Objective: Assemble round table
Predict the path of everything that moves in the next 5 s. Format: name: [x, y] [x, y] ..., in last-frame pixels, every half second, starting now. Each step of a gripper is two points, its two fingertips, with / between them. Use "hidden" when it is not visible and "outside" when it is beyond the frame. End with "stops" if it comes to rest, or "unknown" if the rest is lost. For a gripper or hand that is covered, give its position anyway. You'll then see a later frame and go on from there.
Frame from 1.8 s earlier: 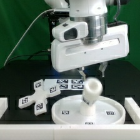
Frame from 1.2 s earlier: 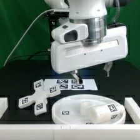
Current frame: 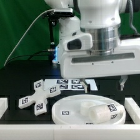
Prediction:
gripper: [91, 92]/[116, 90] [84, 98]/[109, 92] [90, 103]/[116, 101] [88, 103]/[112, 107] [90, 108]/[109, 116] [97, 110]/[116, 118] [98, 111]/[113, 117] [100, 112]/[112, 116] [107, 100]/[114, 101] [109, 100]/[117, 102] [102, 101]/[126, 104]

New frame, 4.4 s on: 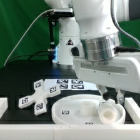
white cylindrical table leg: [107, 112] [107, 112] [106, 112] [105, 112] [105, 112] [105, 112] [105, 112] [104, 112] [102, 106] [99, 89] [97, 81]
gripper: [109, 100]/[117, 102] [102, 101]/[126, 104] [95, 100]/[121, 103] [93, 101]/[119, 105] [92, 105]/[119, 110] [100, 106]/[127, 110] [92, 112]/[118, 118] [93, 113]/[114, 119] [96, 110]/[112, 115] [85, 83]/[102, 84] [88, 80]/[106, 80]

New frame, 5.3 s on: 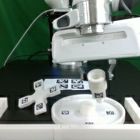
white cylindrical table leg: [98, 85] [100, 83] [96, 82] [87, 85] [89, 90] [90, 91] [90, 91] [90, 91] stops
white round tabletop: [88, 112] [88, 112] [88, 112] [88, 112] [89, 111] [89, 111] [89, 111] [89, 111] [89, 111] [92, 111] [93, 111]
gripper: [88, 80]/[105, 79] [94, 70]/[111, 68] [88, 74]/[104, 73] [79, 76]/[95, 76] [82, 81]/[98, 81] [82, 82]/[97, 82] [79, 84]/[102, 84] [78, 85]/[103, 85] [76, 88]/[100, 88] [81, 88]/[95, 89] [88, 86]/[96, 91]

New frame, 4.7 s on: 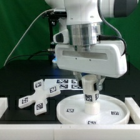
white cylindrical table leg: [91, 91] [92, 91] [93, 91] [94, 91] [94, 91] [95, 92] [94, 92] stops
gripper: [84, 87]/[96, 90] [92, 86]/[97, 91] [96, 86]/[95, 91] [92, 85]/[102, 91] [86, 86]/[106, 89] [89, 86]/[104, 88] [90, 86]/[100, 89] [96, 87]/[96, 91] [92, 86]/[98, 92] [87, 87]/[103, 91] [83, 90]/[106, 90]

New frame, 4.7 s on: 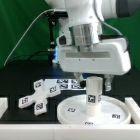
gripper: [84, 88]/[106, 90] [86, 90]/[102, 90] [87, 89]/[98, 92] [93, 89]/[95, 93] [87, 88]/[104, 92] [84, 90]/[106, 91] [81, 91]/[105, 88] [84, 91]/[104, 87] [86, 90]/[101, 88] [86, 89]/[100, 91] [86, 88]/[96, 92]

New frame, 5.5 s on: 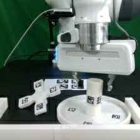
gripper: [83, 87]/[106, 90] [81, 89]/[106, 88] [85, 89]/[105, 85] [87, 90]/[105, 85] [89, 89]/[103, 87] [88, 88]/[103, 89] [87, 87]/[100, 90] [91, 86]/[95, 90] [90, 86]/[96, 91] [87, 86]/[107, 89] [82, 88]/[107, 87]

